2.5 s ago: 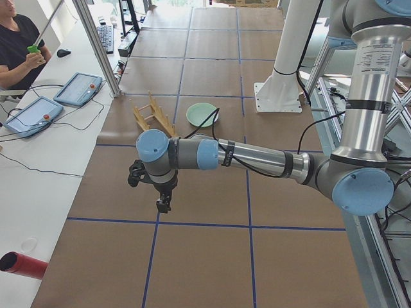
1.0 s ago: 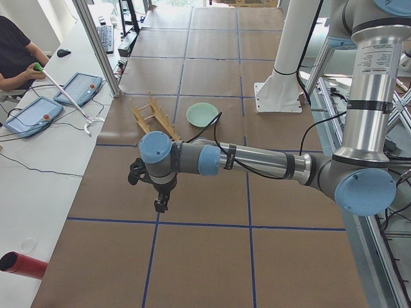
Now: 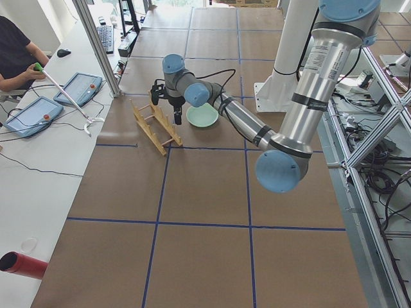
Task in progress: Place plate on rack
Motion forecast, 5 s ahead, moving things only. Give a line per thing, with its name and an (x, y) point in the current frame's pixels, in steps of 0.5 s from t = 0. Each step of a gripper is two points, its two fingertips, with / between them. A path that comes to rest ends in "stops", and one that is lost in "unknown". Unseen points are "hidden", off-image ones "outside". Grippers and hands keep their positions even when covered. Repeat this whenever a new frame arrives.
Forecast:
light green plate: (202, 115) (202, 115) (202, 114) (202, 113) (201, 112) (192, 100) (178, 83) (157, 69) (147, 79) (139, 89) (139, 94)
robot's left gripper: (179, 124)/(179, 109) (193, 108)/(191, 97) (199, 105)/(196, 96) (202, 108)/(200, 101) (201, 106)/(201, 105) (191, 89)/(191, 89) (180, 66)/(180, 66) (157, 51)/(156, 50) (136, 62)/(136, 61) (133, 74)/(133, 74) (138, 78)/(138, 78)

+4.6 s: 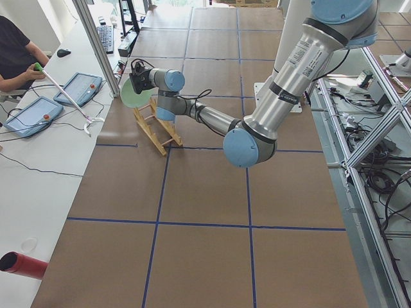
light green plate: (137, 92) (139, 94) (141, 98) stops
robot's left gripper: (134, 75)/(134, 75) (138, 80)/(138, 79) (139, 84)/(139, 84) (140, 85)/(139, 82) (144, 92)/(140, 75) (143, 127)/(144, 109) (136, 174)/(144, 156) (131, 194)/(139, 174) (141, 210)/(148, 189) (161, 218)/(164, 195) (161, 218)/(166, 195)

